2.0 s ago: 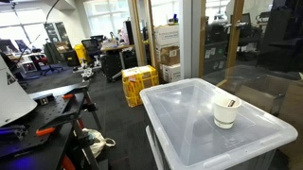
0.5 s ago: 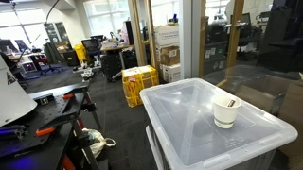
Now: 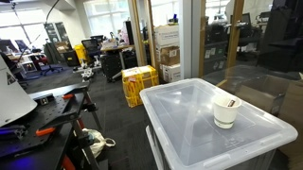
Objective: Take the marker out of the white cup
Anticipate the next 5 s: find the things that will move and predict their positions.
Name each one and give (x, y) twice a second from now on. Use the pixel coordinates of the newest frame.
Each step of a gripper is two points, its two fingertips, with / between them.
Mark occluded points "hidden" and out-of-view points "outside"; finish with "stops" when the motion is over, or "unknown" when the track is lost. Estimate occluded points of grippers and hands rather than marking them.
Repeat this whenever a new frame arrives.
gripper: outside outside/(178, 4) (205, 17)/(188, 22) (210, 38)/(192, 39) (216, 60)/(197, 57) (219, 65)/(199, 60) (216, 76)/(198, 69) (222, 89)/(204, 80) (226, 92)/(212, 86) (233, 97)/(220, 91) (232, 101)/(222, 96)

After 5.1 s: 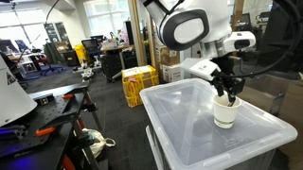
white paper cup: (226, 111) (226, 111) (226, 111) (227, 111) (227, 111) (226, 113) (223, 116) stops
white marker with dark cap: (225, 111) (225, 111) (225, 111) (225, 111) (225, 112) (225, 111) (225, 110) (224, 97) (224, 82) (219, 74) (214, 68)
gripper: (232, 101)/(221, 96) (231, 102)/(221, 97) (232, 104)/(222, 98) (234, 105)/(226, 101) (233, 105)/(229, 103) (233, 106)/(229, 103) (233, 101)/(228, 98) (231, 87)/(226, 85) (230, 69)/(225, 68) (224, 57)/(219, 57) (216, 56)/(212, 57)

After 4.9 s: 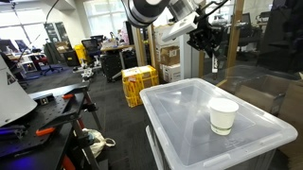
white marker with dark cap: (215, 67) (206, 76) (201, 85) (202, 88) (207, 85) (209, 83) (209, 82) (207, 82) (204, 84) (201, 85) (197, 88)
gripper: (217, 56)/(213, 56) (206, 66)/(202, 67) (202, 75)/(197, 76) (204, 80)/(199, 81) (207, 78)/(202, 80) (207, 76)/(203, 79) (205, 76)/(201, 79) (201, 77)/(198, 80) (197, 80)/(194, 82) (196, 80)/(193, 82) (192, 82)/(189, 84)

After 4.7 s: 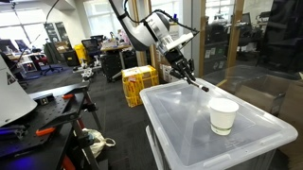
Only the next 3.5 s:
white marker with dark cap: (199, 86) (196, 89) (194, 93) (193, 97) (196, 99) stops
gripper: (194, 81)/(191, 83) (190, 84)/(187, 86) (188, 89)/(185, 91) (189, 92)/(185, 94) (192, 88)/(181, 95) (194, 81)/(182, 90) (193, 73)/(179, 82) (192, 69)/(175, 78)

